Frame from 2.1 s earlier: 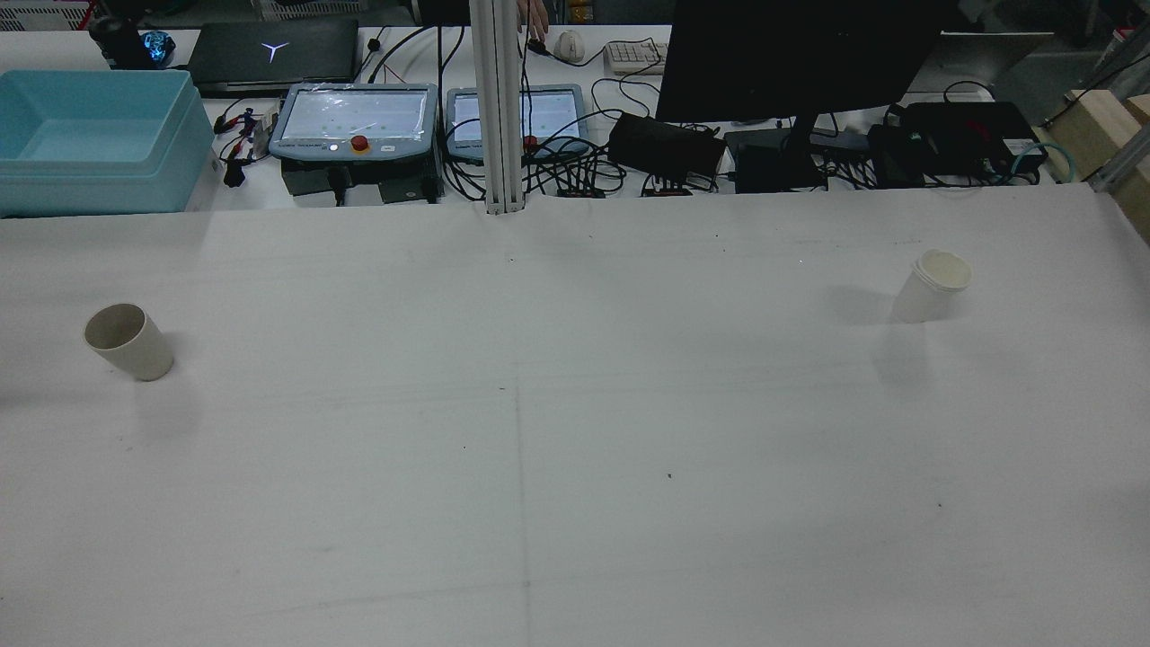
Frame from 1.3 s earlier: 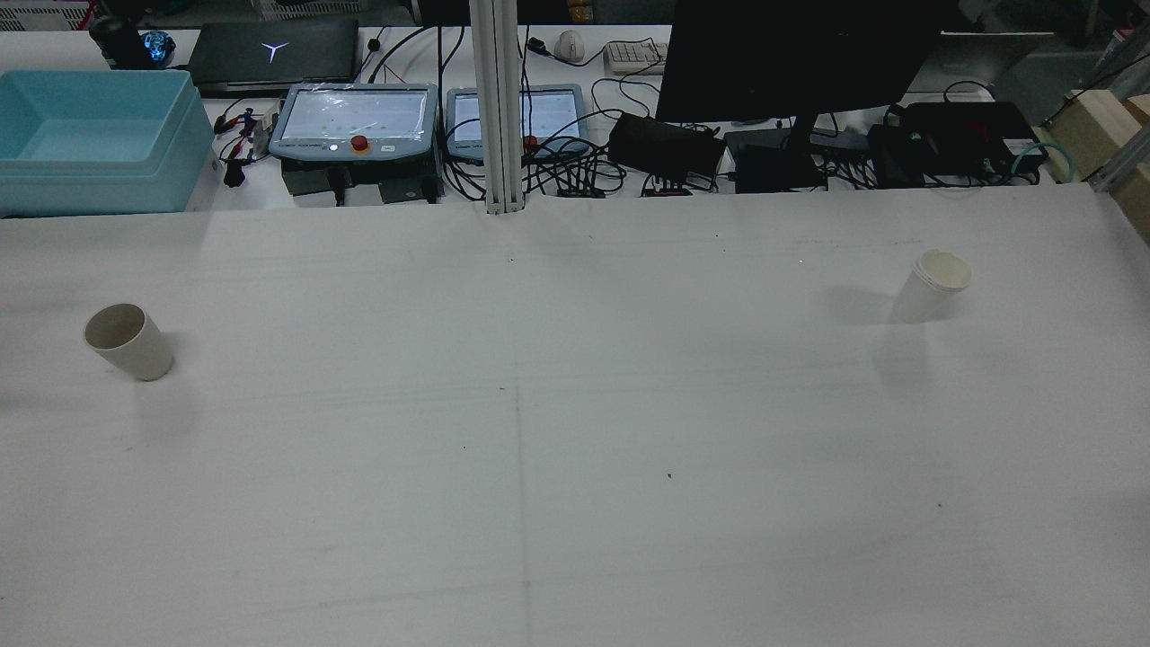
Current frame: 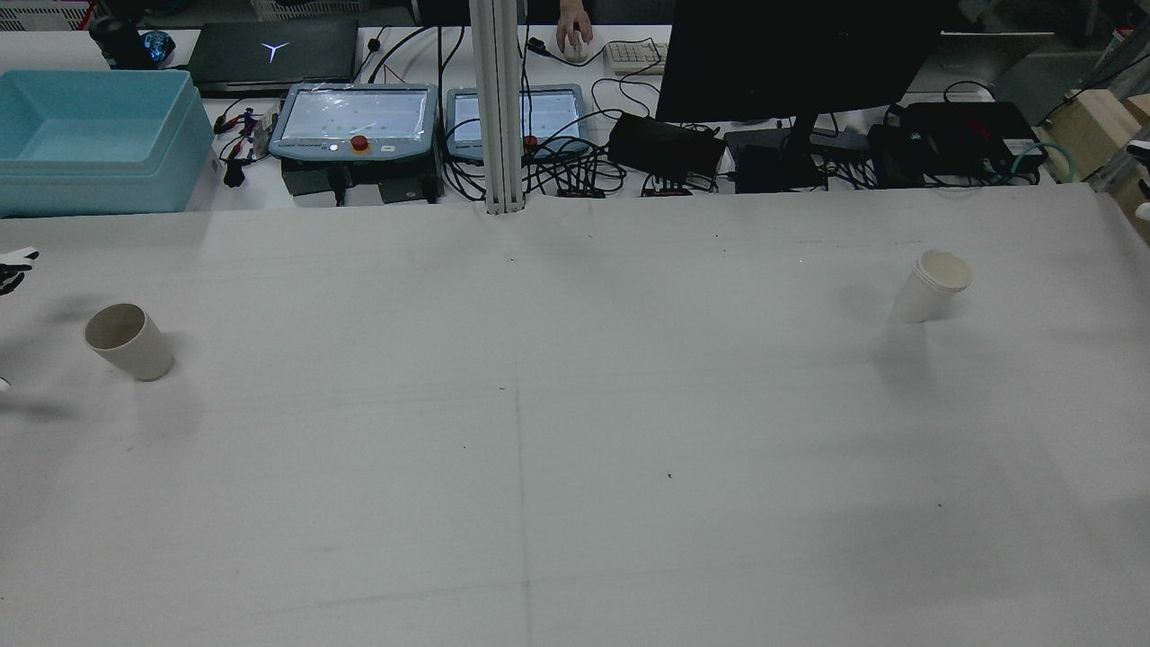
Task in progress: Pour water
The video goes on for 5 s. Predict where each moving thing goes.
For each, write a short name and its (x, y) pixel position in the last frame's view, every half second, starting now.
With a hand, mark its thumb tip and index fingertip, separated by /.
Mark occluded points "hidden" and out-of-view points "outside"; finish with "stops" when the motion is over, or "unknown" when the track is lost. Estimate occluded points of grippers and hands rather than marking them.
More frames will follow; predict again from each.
beige cup: (129, 341) (129, 341) (129, 341) (129, 341) (129, 342) (132, 343) (138, 318) (148, 303) (152, 283) (127, 273) (105, 265)
left robot hand: (7, 385)/(38, 252) (72, 405)/(99, 271) (102, 392)/(125, 264) (122, 389)/(140, 265) (143, 401)/(161, 281) (160, 390)/(157, 311) (177, 345)/(163, 286) (187, 326)/(175, 272) (191, 308)/(179, 252) (169, 298)/(155, 240) (149, 290)/(134, 231)
right robot hand: (1137, 212)/(1128, 144) (1130, 220)/(1123, 151) (1132, 223)/(1124, 155) (1135, 228)/(1126, 160) (1134, 229)/(1131, 162) (1140, 236)/(1136, 168) (1143, 241)/(1141, 173) outside (1087, 274)/(1082, 209) (1011, 296)/(1008, 232) (949, 312)/(950, 248)

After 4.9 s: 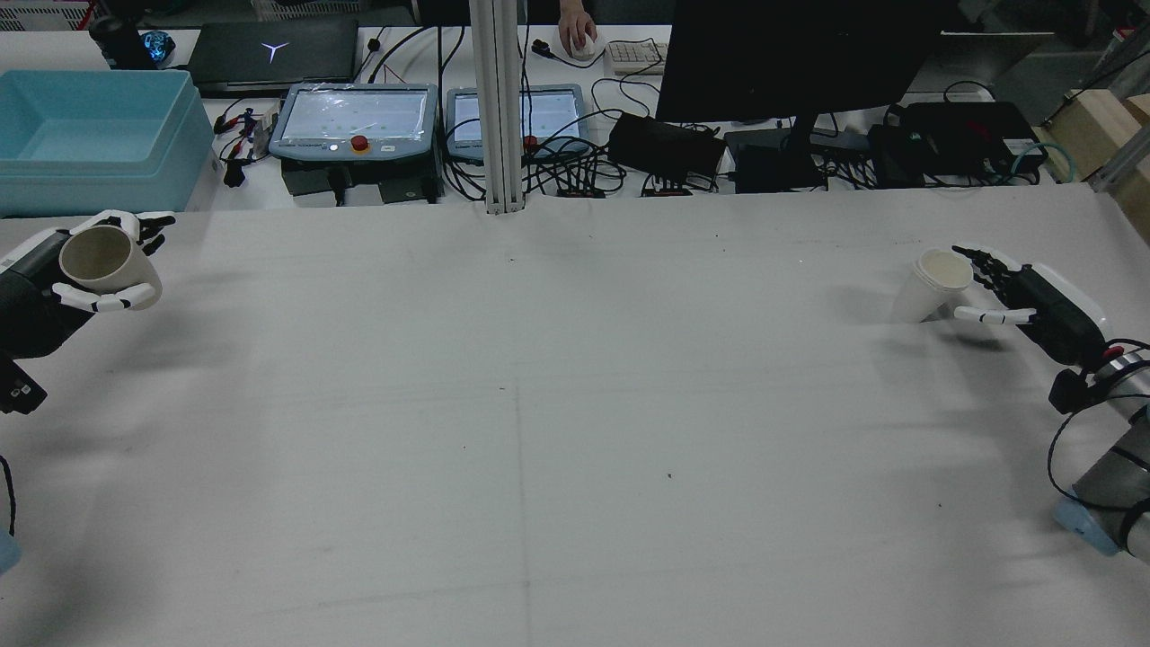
beige cup: (110, 266) (94, 261) (88, 261) (83, 261) (78, 261) (71, 262) (63, 262) (57, 262) (53, 265) (49, 268) (90, 276)
white paper cup: (931, 288) (931, 288) (930, 290) (930, 292) (929, 294) (929, 295) (929, 295) (930, 295) (933, 296) (936, 296) (947, 256)
left robot hand: (153, 291)/(138, 232) (139, 287)/(123, 227) (132, 285)/(116, 226) (128, 285)/(110, 225) (123, 284)/(105, 225) (117, 286)/(100, 226) (110, 286)/(93, 226) (103, 285)/(86, 226) (97, 288)/(81, 229) (91, 291)/(76, 232) (130, 301)/(117, 241)
right robot hand: (956, 313)/(954, 248) (931, 311)/(937, 250) (930, 304)/(934, 245) (933, 297)/(934, 239) (936, 289)/(934, 233) (943, 293)/(944, 232) (946, 304)/(950, 235) (934, 315)/(939, 246) (925, 309)/(934, 252) (917, 303)/(930, 258) (918, 262)/(933, 220)

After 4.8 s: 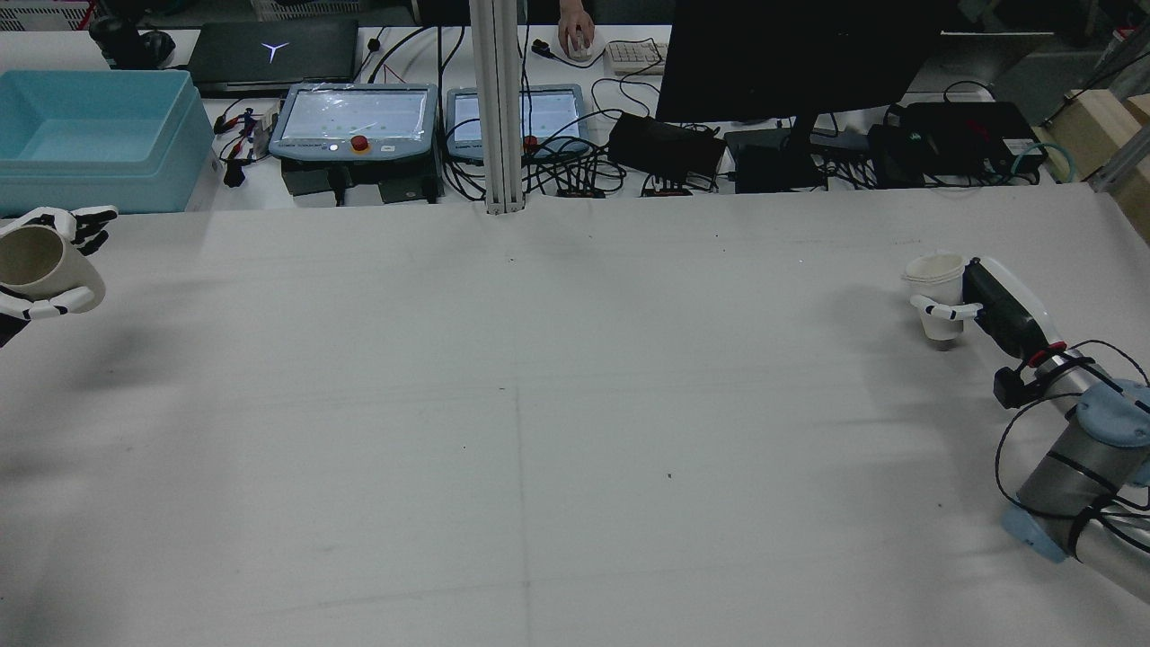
beige cup: (47, 270) (133, 282) (218, 295) (304, 307) (391, 341) (462, 332) (511, 301) (506, 284) (460, 264) (332, 264) (165, 281)
white paper cup: (938, 297) (956, 215) (975, 133) (993, 51) (867, 57) (739, 112) (630, 182) (609, 196) (718, 150) (929, 108) (1105, 130)
left robot hand: (88, 293)/(74, 234) (171, 309)/(160, 249) (254, 325)/(247, 265) (337, 341)/(333, 280) (417, 377)/(419, 314) (486, 371)/(489, 303) (531, 342)/(536, 274) (527, 325)/(532, 258) (484, 302)/(487, 237) (363, 297)/(361, 234) (201, 311)/(198, 248)
right robot hand: (913, 300)/(927, 261) (924, 223)/(939, 179) (934, 146)/(950, 97) (945, 69)/(961, 15) (822, 82)/(851, 21) (708, 156)/(724, 64) (610, 221)/(610, 130) (590, 237)/(590, 142) (685, 186)/(705, 97) (882, 136)/(922, 65) (1056, 148)/(1093, 91)

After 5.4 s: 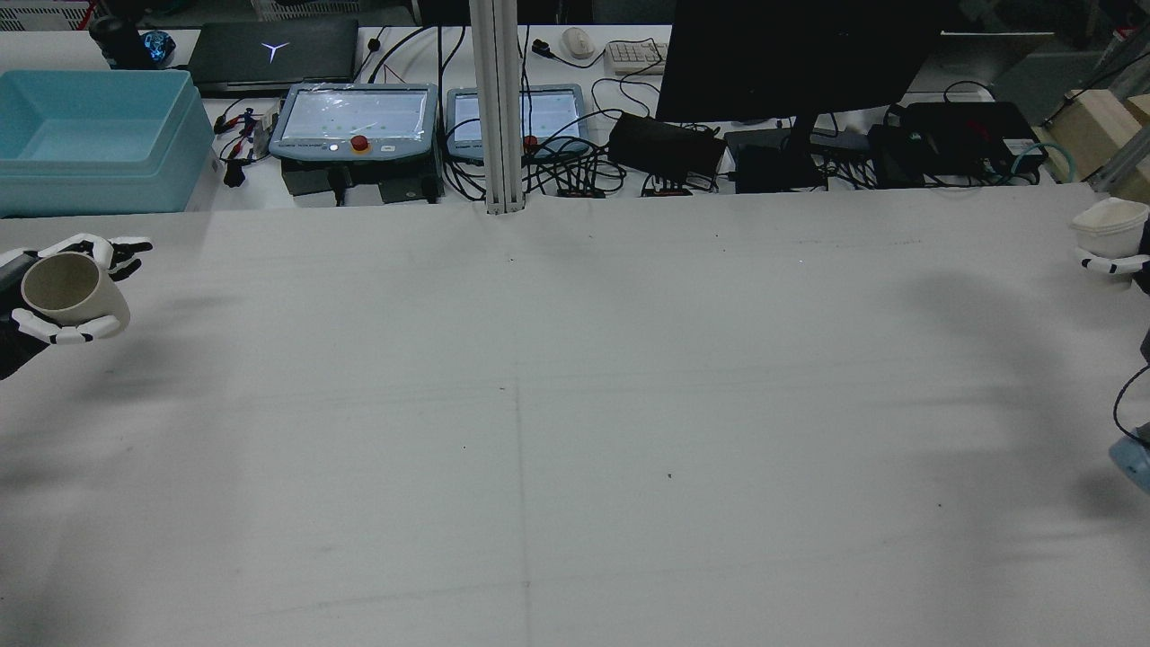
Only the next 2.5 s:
beige cup: (74, 295) (62, 304) (56, 319) (50, 338) (49, 354) (49, 370)
white paper cup: (1110, 241) (1043, 270) (971, 290) (967, 302) stops
left robot hand: (117, 323)/(110, 257) (105, 332)/(98, 269) (98, 346)/(91, 285) (86, 368)/(86, 296) (72, 390)/(89, 296) (59, 413)/(91, 295)
right robot hand: (1080, 255)/(1101, 208) (1074, 278)/(1097, 217) (1091, 276)/(1111, 192) (1113, 262)/(1135, 180) (1124, 258)/(1141, 188) (1135, 254)/(1148, 197)

